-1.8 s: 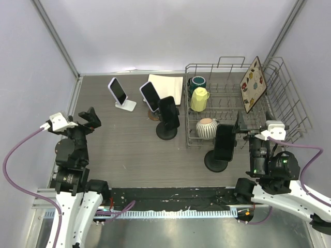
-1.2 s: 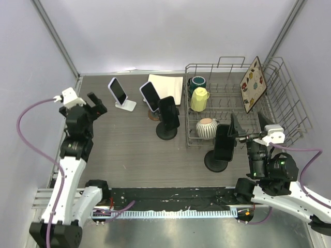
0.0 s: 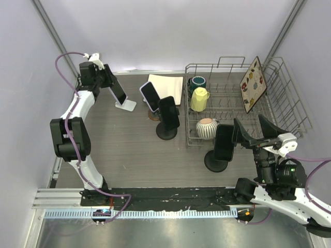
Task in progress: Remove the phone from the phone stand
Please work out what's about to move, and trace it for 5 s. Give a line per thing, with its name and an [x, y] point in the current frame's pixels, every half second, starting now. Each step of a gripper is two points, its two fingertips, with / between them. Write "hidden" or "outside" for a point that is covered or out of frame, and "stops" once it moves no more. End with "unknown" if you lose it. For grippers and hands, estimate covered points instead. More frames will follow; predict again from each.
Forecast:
phone in lavender case: [117, 91] [117, 91] [117, 88] [117, 85] [120, 105] [126, 118] [133, 120] [132, 123] stops
robot's left gripper: [111, 79]/[116, 78] [113, 84]/[116, 84] [113, 81]/[115, 80] [110, 70]/[112, 70] [110, 109]/[111, 108] [119, 116]/[120, 115] [125, 119]/[127, 115] [120, 125]/[127, 114] [111, 124]/[123, 114] [129, 90]/[143, 86] [140, 89]/[152, 87]
robot's right gripper: [234, 118]/[257, 113] [232, 118]/[256, 113] [230, 118]/[254, 113] [228, 119]/[251, 113] [225, 120]/[249, 113] [225, 120]/[248, 113] [225, 120]/[248, 113] [224, 120]/[247, 113] stops

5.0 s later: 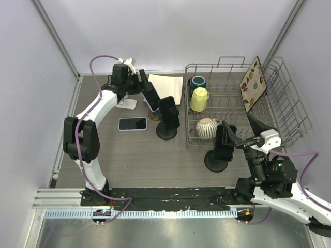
phone in lavender case: [151, 96] [152, 95] [148, 91] [132, 108] [126, 125] [132, 129] [135, 132] [136, 135] [138, 133] stops
robot's left gripper: [141, 90]/[152, 87] [148, 90]/[150, 89] [144, 86]/[146, 86] [122, 102]/[123, 101] [117, 129]/[119, 127] [126, 129]/[127, 127] [127, 134]/[129, 131] [124, 145]/[132, 135] [126, 139]/[137, 129] [124, 147]/[135, 137] [119, 127]/[134, 120]
robot's right gripper: [222, 120]/[245, 113] [222, 120]/[245, 113] [220, 121]/[244, 113] [219, 122]/[242, 114] [217, 123]/[240, 114] [217, 123]/[239, 114] [217, 123]/[239, 114] [215, 123]/[238, 114] [215, 123]/[238, 114] [214, 123]/[237, 114] [212, 122]/[235, 111]

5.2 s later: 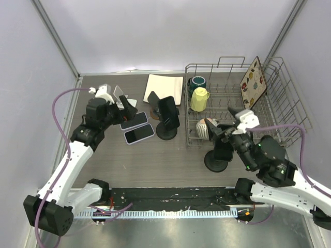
black phone: [169, 113] [169, 113] [169, 113] [168, 112] [163, 114] [165, 115] [165, 115] [165, 116] [164, 116] [168, 128] [168, 134]
black round-base phone stand: [168, 123] [168, 123] [168, 123] [167, 123] [164, 125] [164, 126] [164, 126] [164, 126] [164, 126] [167, 135] [166, 143]
robot's left gripper: [120, 113]/[136, 109] [115, 117]/[133, 119] [109, 124]/[128, 126] [110, 124]/[129, 126] [110, 124]/[129, 126] [111, 124]/[129, 127] [111, 124]/[129, 127] [111, 124]/[129, 127] [110, 124]/[129, 127] [112, 125]/[131, 128] [130, 128]/[145, 132]
robot's right gripper: [203, 119]/[225, 107] [164, 138]/[178, 122] [161, 107]/[178, 100] [157, 102]/[175, 98] [153, 103]/[170, 99] [154, 105]/[171, 101] [154, 105]/[172, 102] [153, 109]/[171, 106] [154, 110]/[170, 107] [155, 123]/[170, 115] [156, 135]/[168, 123]

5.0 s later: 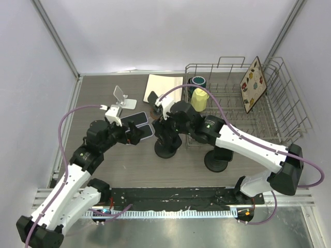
black round-base phone stand: [166, 143] [168, 147] [168, 148] [169, 149] [167, 148] [167, 149] [166, 150] [165, 147] [168, 148] stops
robot's left gripper: [129, 128]/[144, 131] [149, 143]/[163, 150] [163, 140]/[172, 147] [171, 145]/[172, 146] [169, 143]/[171, 145] [168, 143]/[170, 144] [168, 144]/[170, 146] [166, 142]/[168, 144] [165, 141]/[172, 147] [162, 140]/[174, 150] [163, 140]/[176, 149]
robot's right gripper: [156, 134]/[168, 123] [159, 139]/[170, 126] [159, 140]/[169, 127] [160, 138]/[170, 125] [161, 136]/[173, 125] [161, 133]/[174, 124] [162, 138]/[172, 127] [167, 136]/[175, 126] [167, 131]/[177, 122] [171, 130]/[181, 120] [174, 127]/[186, 119]

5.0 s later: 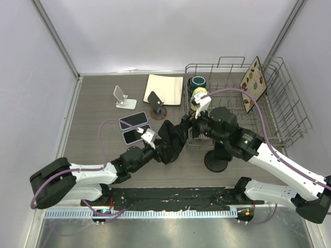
black phone: [172, 136] [175, 138] [177, 137] [178, 137] [176, 137] [175, 138] [171, 142] [173, 143] [176, 143] [179, 144] [183, 144]
black round-base phone stand: [169, 147] [171, 148] [171, 149] [170, 149] [169, 150] [168, 151] [165, 154] [165, 156] [164, 155] [161, 149] [160, 144]
robot's left gripper: [164, 140]/[176, 149] [169, 142]/[183, 151] [157, 143]/[170, 152] [132, 146]/[147, 146] [134, 149]/[149, 149] [143, 148]/[158, 152] [159, 148]/[172, 157] [173, 147]/[176, 150] [173, 148]/[176, 152] [161, 137]/[164, 138] [163, 138]/[166, 139]
robot's right gripper: [174, 127]/[186, 119] [173, 128]/[186, 119] [167, 142]/[179, 130] [162, 140]/[176, 130] [166, 136]/[176, 130] [170, 135]/[172, 133] [165, 137]/[167, 136] [167, 136]/[169, 134] [168, 138]/[171, 136] [175, 140]/[177, 138] [175, 140]/[177, 138]

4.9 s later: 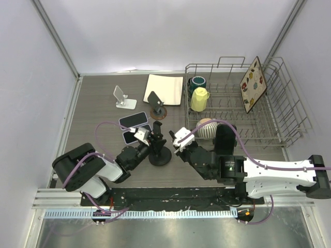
black phone: [182, 144] [185, 142] [187, 141] [187, 140] [186, 140] [182, 140] [178, 143] [174, 146] [168, 150] [166, 151] [162, 151]
black round-base phone stand: [159, 146] [164, 135] [168, 125] stops
robot's left gripper: [163, 138]/[166, 139] [167, 134]/[170, 137] [171, 117]/[174, 119] [170, 118]/[178, 123] [158, 121]/[171, 130] [151, 131]/[165, 141] [141, 128]/[156, 131] [152, 137]/[162, 129] [157, 143]/[165, 133] [160, 149]/[164, 140] [157, 148]/[157, 146]
robot's right gripper: [175, 140]/[177, 138] [177, 138]/[180, 136] [181, 137]/[183, 134] [183, 137]/[185, 135] [182, 137]/[185, 135] [170, 131]/[173, 130] [170, 137]/[172, 135] [167, 142]/[168, 140] [163, 149]/[164, 147] [160, 150]/[161, 148] [157, 153]/[157, 150]

